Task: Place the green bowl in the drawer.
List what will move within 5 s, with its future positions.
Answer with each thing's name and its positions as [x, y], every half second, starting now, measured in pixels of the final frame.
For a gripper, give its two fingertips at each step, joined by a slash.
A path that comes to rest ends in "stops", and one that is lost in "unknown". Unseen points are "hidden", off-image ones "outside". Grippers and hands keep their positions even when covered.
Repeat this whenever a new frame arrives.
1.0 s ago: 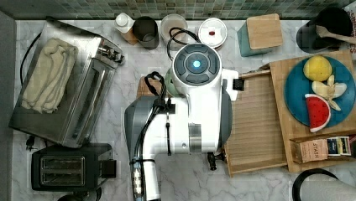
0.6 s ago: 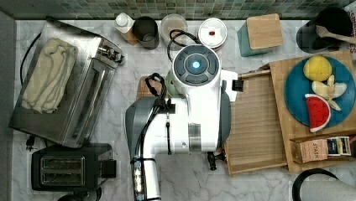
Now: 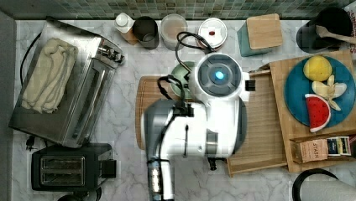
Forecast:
green bowl: [189, 81] [225, 99] [248, 106] [252, 104] [254, 104] [248, 112] [243, 120] [247, 120] stops
gripper: [205, 97]/[201, 93] [238, 116]/[234, 111] [259, 126]/[257, 122] [261, 121]/[259, 117] [263, 121]/[261, 117] [257, 128]/[255, 124] [250, 137]/[249, 133] [256, 135]/[254, 131] [255, 139]/[253, 132] [256, 149]/[250, 128] [259, 149]/[252, 127]

